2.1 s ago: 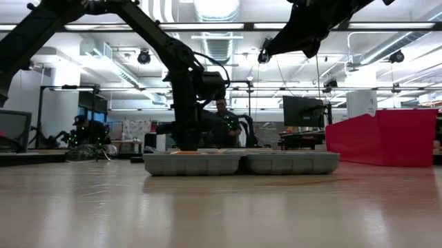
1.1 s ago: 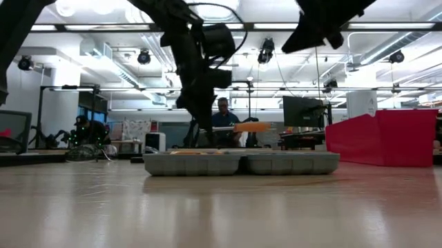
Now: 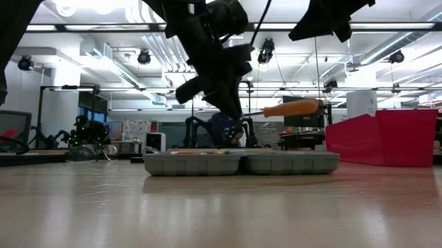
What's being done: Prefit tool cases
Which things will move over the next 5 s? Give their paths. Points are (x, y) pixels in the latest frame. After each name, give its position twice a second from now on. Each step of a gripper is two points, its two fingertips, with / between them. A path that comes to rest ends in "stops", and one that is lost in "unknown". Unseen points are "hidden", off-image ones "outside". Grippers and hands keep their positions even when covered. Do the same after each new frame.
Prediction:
orange-handled screwdriver: (283, 109) (284, 111) (289, 111) (290, 130) (301, 124) (294, 133) (288, 141) (285, 146) (288, 146) (293, 148) (299, 151)
open gray tool case: (241, 163) (241, 163) (241, 163) (241, 163) (239, 163) (230, 164) (222, 164) (216, 164) (217, 164) (219, 164) (222, 165)
robot's left gripper: (239, 117)/(238, 119) (247, 111)/(245, 113) (261, 102)/(259, 104) (267, 114)/(264, 116) (276, 108)/(273, 111) (274, 125)/(271, 128) (271, 131)/(268, 133) (268, 136)/(264, 138) (279, 130)/(274, 134) (293, 116)/(283, 127) (278, 107)/(270, 115)
robot's right gripper: (290, 38)/(291, 39) (291, 35)/(292, 36) (304, 13)/(305, 14) (305, 13)/(306, 14) (305, 14)/(305, 15) (304, 13)/(304, 14) (303, 13)/(304, 14) (303, 13)/(304, 14) (303, 13)/(304, 14) (303, 14)/(304, 15) (306, 19)/(307, 20)

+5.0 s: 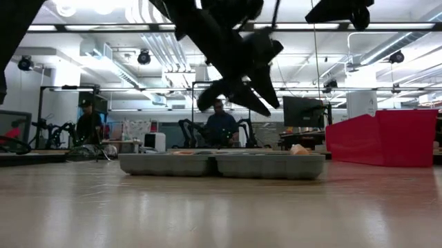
open gray tool case: (222, 165) (222, 165) (222, 165) (221, 165) (221, 165) (220, 165) (222, 165) (223, 165) (231, 165) stops
robot's left gripper: (278, 107)/(270, 115) (266, 92)/(262, 93) (238, 117)/(240, 113) (226, 141)/(231, 137) (206, 141)/(210, 136) (170, 131)/(174, 128) (135, 152)/(137, 151) (123, 157)/(127, 156) (126, 154)/(129, 152) (129, 145)/(132, 141) (133, 143)/(136, 140)
robot's right gripper: (306, 19)/(307, 20) (308, 40)/(309, 41) (306, 81)/(306, 81) (300, 107)/(300, 108) (300, 127)/(300, 128) (299, 144)/(299, 145) (301, 145)/(300, 146) (316, 145)/(315, 146) (299, 118)/(299, 118) (301, 130)/(301, 130) (300, 136)/(300, 136)

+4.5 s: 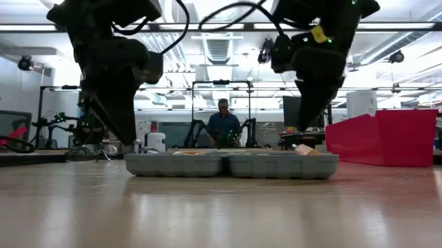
orange-handled screwdriver: (306, 151) (306, 151) (305, 151) (304, 151) (304, 151) (304, 151) (305, 151) (311, 150) (315, 149) stops
open gray tool case: (231, 165) (231, 165) (226, 165) (223, 165) (223, 165) (223, 165) (228, 165) (243, 165) (252, 165) stops
robot's left gripper: (129, 145)/(132, 141) (133, 143)/(136, 140) (138, 141)/(143, 137) (139, 141)/(143, 137) (138, 141)/(143, 137) (140, 141)/(145, 136) (141, 141)/(146, 136) (141, 140)/(146, 135) (140, 138)/(145, 131) (168, 125)/(171, 116) (180, 129)/(185, 124)
robot's right gripper: (301, 130)/(301, 130) (300, 136)/(300, 136) (307, 155)/(307, 155) (303, 142)/(303, 142) (292, 118)/(291, 119) (288, 143)/(287, 143) (310, 160)/(303, 160) (321, 161)/(311, 162) (328, 153)/(319, 155) (314, 129)/(308, 133) (309, 122)/(304, 127)

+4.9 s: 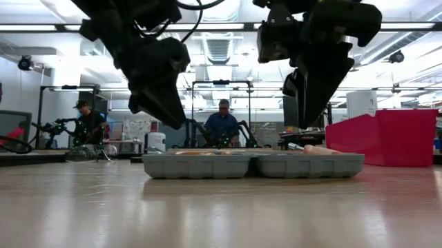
orange-handled screwdriver: (317, 149) (317, 149) (316, 149) (311, 150) (308, 150) (308, 150) (311, 149) stops
open gray tool case: (253, 165) (253, 165) (254, 166) (258, 168) (257, 169) (257, 169) (265, 169) stops
robot's left gripper: (179, 128)/(184, 123) (183, 137)/(189, 133) (172, 156)/(178, 153) (153, 158)/(159, 152) (155, 153)/(161, 144) (155, 152)/(162, 144) (154, 152)/(160, 144) (156, 150)/(162, 141) (158, 149)/(165, 140) (164, 147)/(171, 136) (178, 138)/(185, 127)
robot's right gripper: (309, 123)/(304, 128) (311, 128)/(308, 132) (311, 125)/(308, 130) (318, 136)/(315, 139) (341, 133)/(333, 139) (333, 160)/(327, 161) (344, 161)/(340, 160) (359, 150)/(356, 151) (352, 150)/(356, 151) (350, 149)/(358, 150) (355, 159)/(365, 159)

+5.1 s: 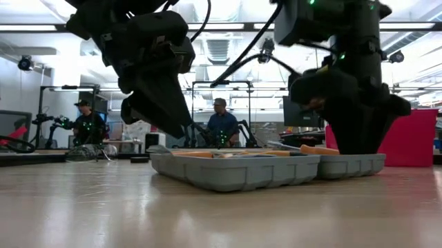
orange-handled screwdriver: (314, 149) (306, 149) (286, 147) (287, 148) (287, 149) (287, 149) (282, 148) (283, 149) (278, 149) (274, 149) (274, 149)
open gray tool case: (267, 169) (260, 170) (240, 172) (234, 172) (233, 172) (233, 172) (231, 172) (231, 173) (223, 174) (214, 174) (214, 174)
robot's left gripper: (181, 137)/(189, 125) (182, 136)/(190, 125) (181, 137)/(188, 126) (178, 139)/(185, 128) (174, 141)/(181, 131) (175, 141)/(182, 131) (175, 141)/(182, 130) (175, 141)/(183, 130) (178, 137)/(185, 126) (177, 138)/(184, 128) (159, 143)/(161, 128)
robot's right gripper: (353, 167)/(364, 167) (357, 185)/(362, 184) (340, 165)/(342, 164) (324, 147)/(324, 147) (334, 147)/(337, 148) (330, 151)/(335, 151) (326, 174)/(331, 174) (339, 181)/(340, 181) (314, 149)/(315, 149) (321, 138)/(321, 138) (319, 149)/(319, 149)

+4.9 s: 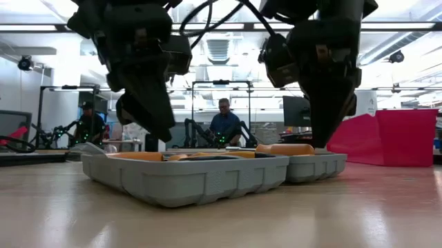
open gray tool case: (214, 174) (215, 174) (222, 175) (221, 177) (219, 178) (215, 178) (216, 176) (222, 177) (226, 177) (232, 178) (235, 178)
robot's left gripper: (169, 140)/(173, 127) (150, 146)/(151, 133) (146, 145)/(147, 129) (155, 144)/(158, 131) (145, 137)/(143, 116) (135, 156)/(128, 146) (139, 159)/(132, 155) (143, 167)/(138, 164) (144, 166)/(140, 162) (152, 160)/(149, 156) (150, 162)/(146, 157)
robot's right gripper: (318, 145)/(318, 145) (331, 163)/(331, 163) (336, 172)/(336, 172) (333, 176)/(333, 176) (335, 178)/(335, 178) (330, 177)/(330, 177) (329, 178)/(329, 178) (330, 176)/(330, 176) (324, 173)/(324, 173) (325, 171)/(325, 171) (357, 170)/(357, 170)

